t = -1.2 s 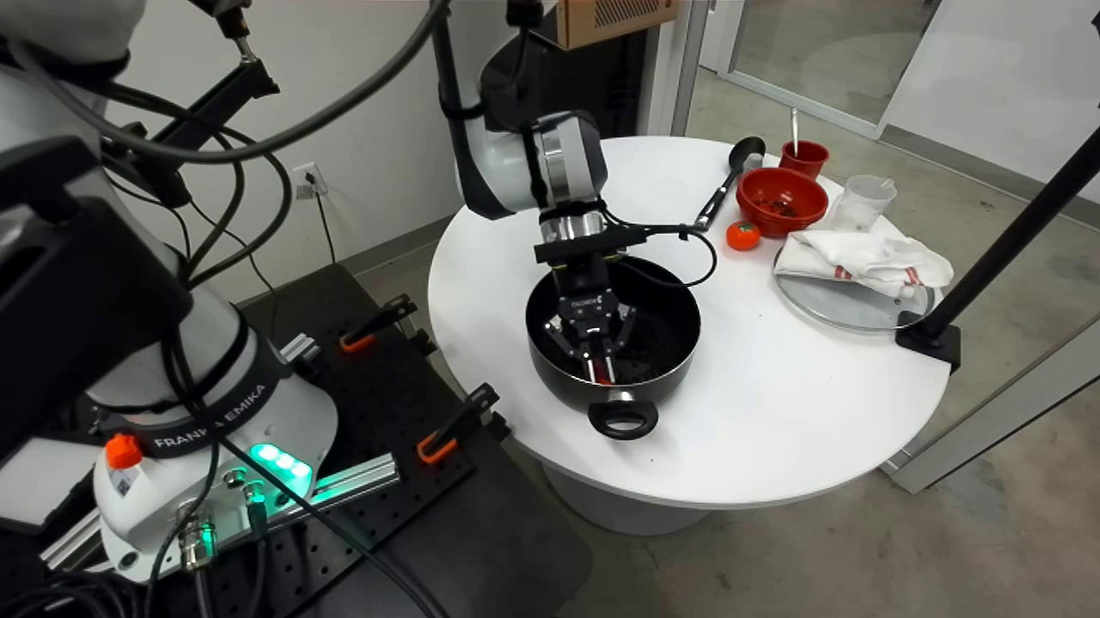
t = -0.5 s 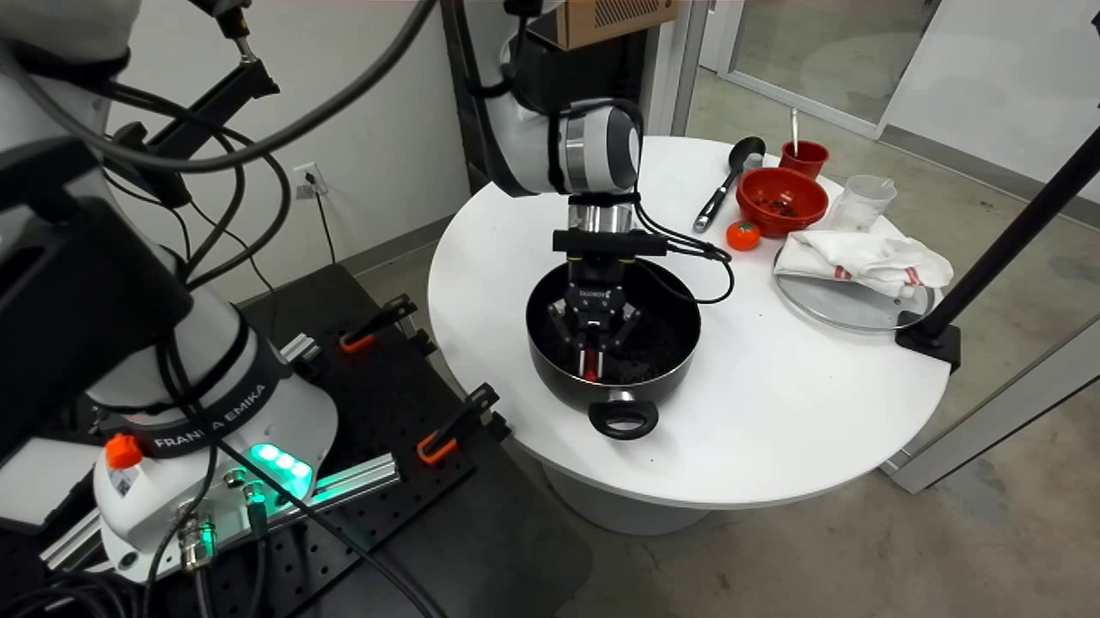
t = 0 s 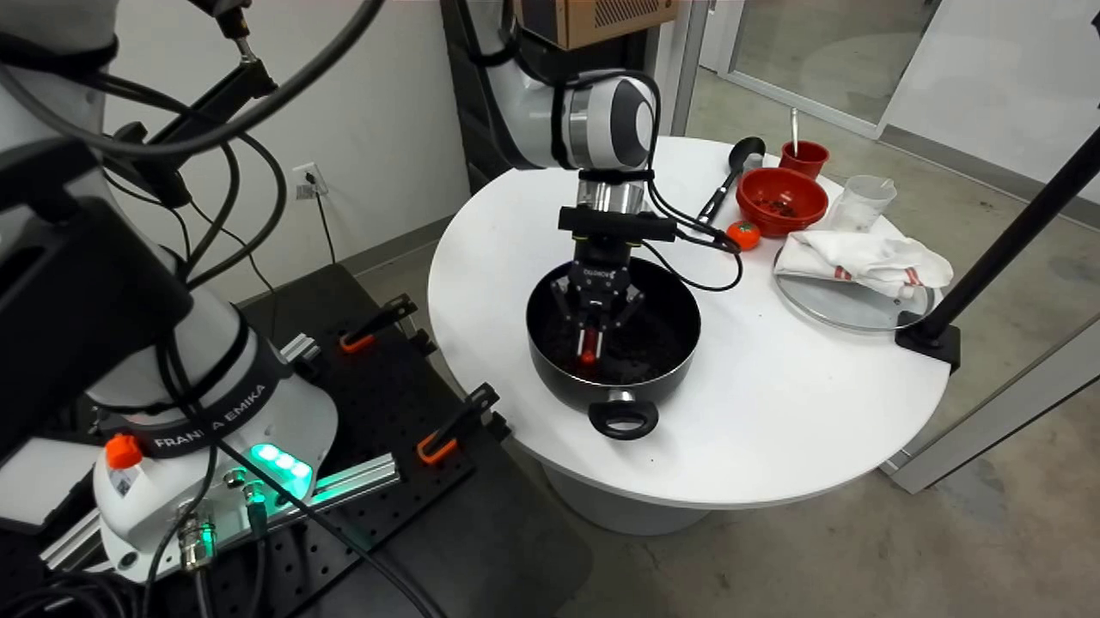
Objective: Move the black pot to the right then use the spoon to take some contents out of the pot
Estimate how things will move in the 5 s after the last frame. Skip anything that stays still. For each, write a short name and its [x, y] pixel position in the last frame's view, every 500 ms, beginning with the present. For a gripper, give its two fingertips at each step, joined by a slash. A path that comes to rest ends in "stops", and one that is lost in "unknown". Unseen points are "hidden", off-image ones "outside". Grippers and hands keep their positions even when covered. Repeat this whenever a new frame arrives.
red-handled metal spoon: [593, 331] [602, 329] [611, 327] [614, 308] [612, 291] [613, 284] [629, 273] [656, 259] [701, 253] [754, 257] [781, 277]
gripper: [599, 358]/[586, 357] [606, 359]/[592, 357] [618, 355]/[604, 353] [623, 333]/[609, 331] [619, 316]/[605, 314] [619, 308]/[605, 306] [634, 301]/[620, 298] [657, 283]/[642, 280] [701, 280]/[687, 277] [754, 288]/[739, 285] [783, 307]/[767, 303]

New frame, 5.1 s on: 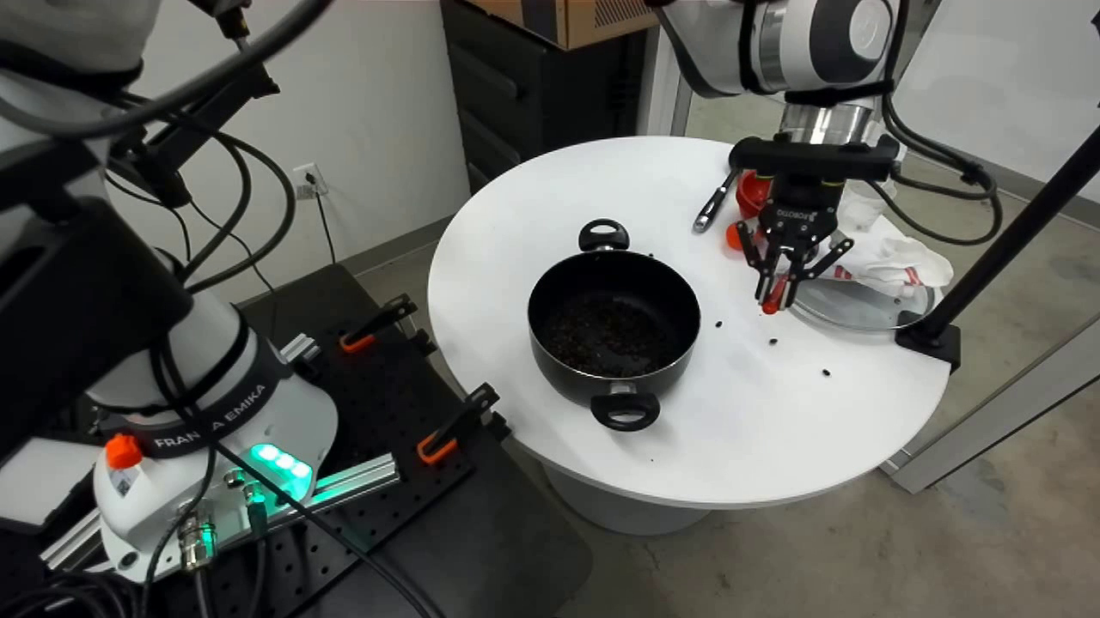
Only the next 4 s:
red-handled metal spoon: [784, 280] [781, 312] [778, 345] [780, 369] [784, 380] stops
gripper: [783, 311]/[767, 307] [775, 346]/[760, 342] [771, 384]/[756, 379] [771, 412]/[756, 406] [777, 424]/[762, 418] [787, 427]/[759, 417] [808, 428]/[745, 405] [820, 393]/[770, 383] [801, 314]/[793, 312]

